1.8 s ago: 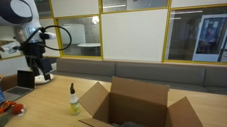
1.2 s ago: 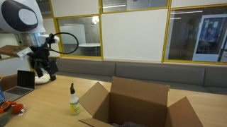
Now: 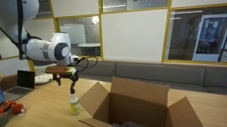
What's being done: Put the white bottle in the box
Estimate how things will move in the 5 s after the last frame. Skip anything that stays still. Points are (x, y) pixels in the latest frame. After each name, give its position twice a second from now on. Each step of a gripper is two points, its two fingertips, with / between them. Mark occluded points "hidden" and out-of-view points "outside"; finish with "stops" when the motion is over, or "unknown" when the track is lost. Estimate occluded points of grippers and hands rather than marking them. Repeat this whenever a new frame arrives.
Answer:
gripper: (74, 85)/(61, 85) (75, 87)/(63, 87) (75, 90)/(62, 90) (75, 91)/(62, 91) (77, 91)/(65, 92) (81, 91)/(69, 92) (80, 90)/(69, 92) (80, 91)/(69, 92) (80, 91)/(69, 93) (78, 92)/(71, 93) (77, 93)/(72, 94)

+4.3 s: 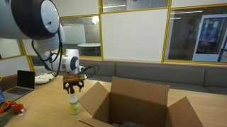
white spray bottle with yellow label: (74, 101) (74, 101) (75, 102) (81, 95) (91, 79) (101, 63) (111, 59) (113, 72) (112, 92) (112, 113) (111, 125)
gripper: (80, 91)/(69, 93) (77, 93)/(72, 94) (77, 93)/(72, 94) (83, 87)/(77, 88) (93, 71)/(88, 71) (102, 52)/(97, 52) (112, 43)/(105, 44) (114, 56)/(107, 57) (114, 74)/(108, 72) (112, 93)/(108, 88) (116, 98)/(107, 85)

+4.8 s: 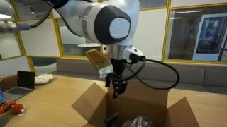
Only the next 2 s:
gripper: (115, 98)/(108, 88) (116, 96)/(107, 84) (111, 83)/(99, 75) (93, 62)/(78, 62) (71, 61)/(51, 59)

